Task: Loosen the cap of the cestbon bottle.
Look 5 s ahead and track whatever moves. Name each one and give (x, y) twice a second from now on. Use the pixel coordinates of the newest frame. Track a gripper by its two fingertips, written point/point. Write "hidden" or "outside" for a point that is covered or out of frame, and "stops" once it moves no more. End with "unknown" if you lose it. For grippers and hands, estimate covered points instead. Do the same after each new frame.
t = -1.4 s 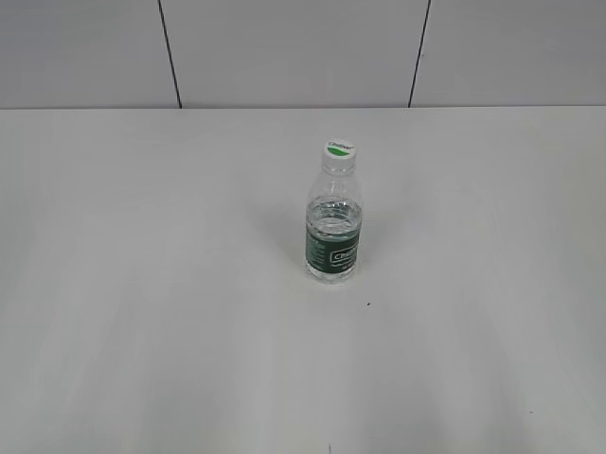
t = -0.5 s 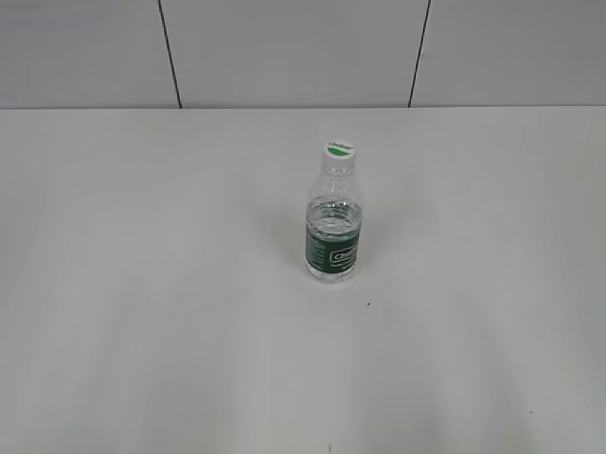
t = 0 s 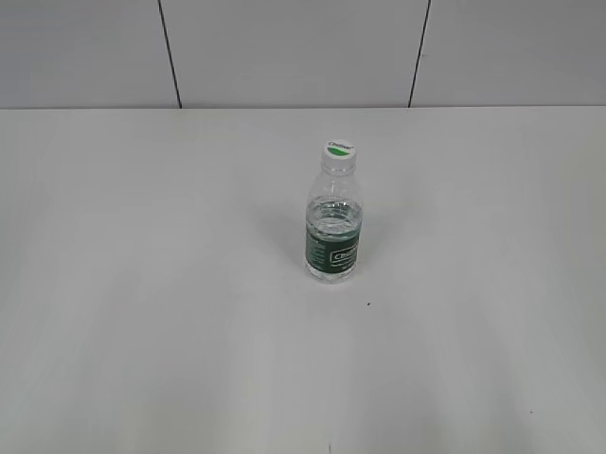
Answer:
robot's left gripper: outside outside outside outside outside outside outside outside outside/(15, 42) (12, 54)/(60, 65) (65, 86)/(107, 102)

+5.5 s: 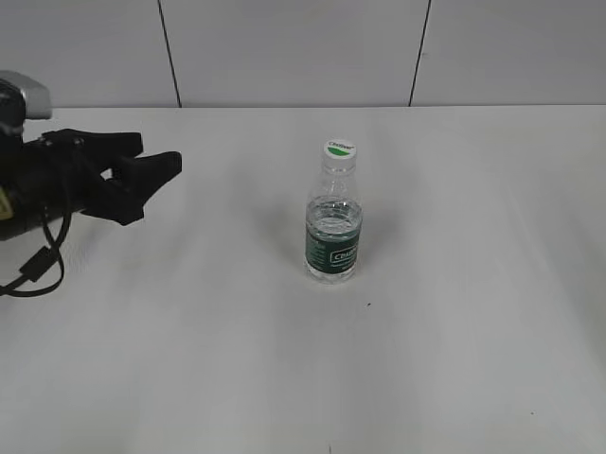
robot's left gripper: (147, 144)/(174, 159) (219, 181)/(232, 201) (275, 208)/(287, 242) (319, 220)/(329, 258) (334, 217)/(349, 253) (343, 216)/(360, 250) (346, 221)/(359, 246) stops
robot's right gripper: outside outside outside outside outside outside outside outside outside outside (472, 71)/(522, 61)

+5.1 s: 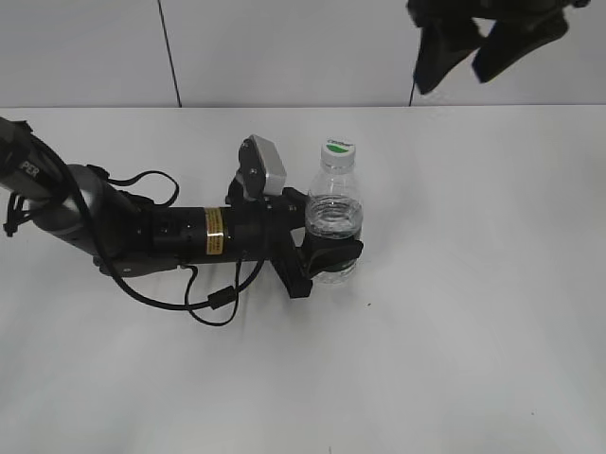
white and green bottle cap: (338, 150) (338, 150) (338, 150) (338, 150) (338, 151) (339, 151) (338, 151) (337, 149) (333, 140) (329, 127) (325, 114)
robot's right gripper: (429, 84)/(477, 74) (333, 110)/(378, 99) (321, 145)/(363, 130) (321, 156)/(359, 142) (319, 165)/(353, 152) (328, 166)/(345, 151) (348, 166)/(330, 145) (347, 164)/(326, 145) (348, 160)/(323, 142) (344, 152)/(318, 136) (342, 125)/(317, 104)

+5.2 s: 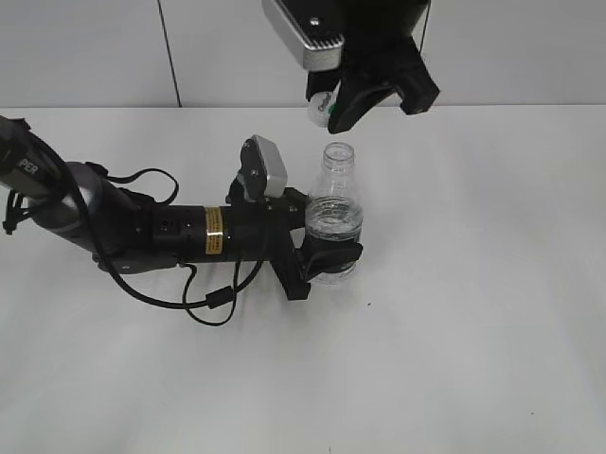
white and green bottle cap: (323, 109) (359, 102) (393, 91) (475, 136) (519, 182) (493, 201) (468, 220) (466, 228) (464, 235) stops
robot's left gripper: (348, 225)/(359, 251) (348, 226)/(359, 252) (348, 226)/(359, 252) (348, 226)/(359, 252) (348, 226)/(359, 252) (348, 226)/(359, 252) (348, 226)/(359, 252) (348, 226)/(359, 252) (348, 225)/(359, 251) (350, 231)/(361, 269) (317, 230)/(323, 269)
robot's right gripper: (335, 124)/(317, 100) (343, 114)/(360, 97) (377, 99)/(402, 87) (469, 128)/(494, 119) (503, 194)/(528, 187) (470, 213)/(494, 209) (455, 226)/(478, 223) (451, 238)/(478, 233) (444, 230)/(488, 222) (446, 211)/(492, 203) (451, 190)/(497, 182)

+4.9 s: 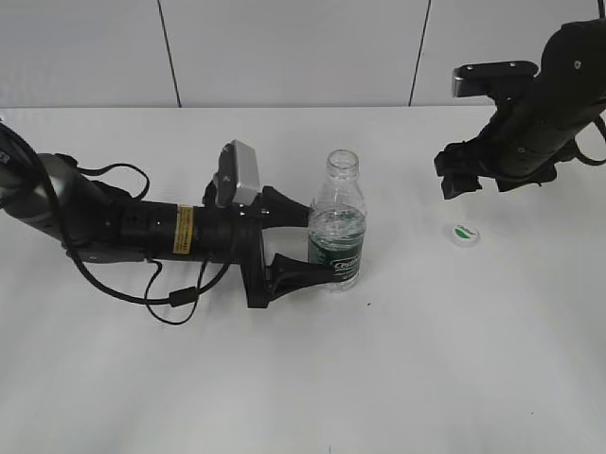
robot's left gripper: (323, 229)/(332, 267) (281, 216)/(285, 254) (218, 130)/(235, 162) (118, 51)/(152, 73) (4, 54)/(44, 80) (0, 135)/(41, 156) outside/(21, 225) outside outside outside outside
robot's right gripper: (450, 195)/(496, 187) (456, 175)/(504, 167) (473, 152)/(523, 140) (542, 107)/(598, 93) (595, 89)/outside outside outside outside outside outside outside

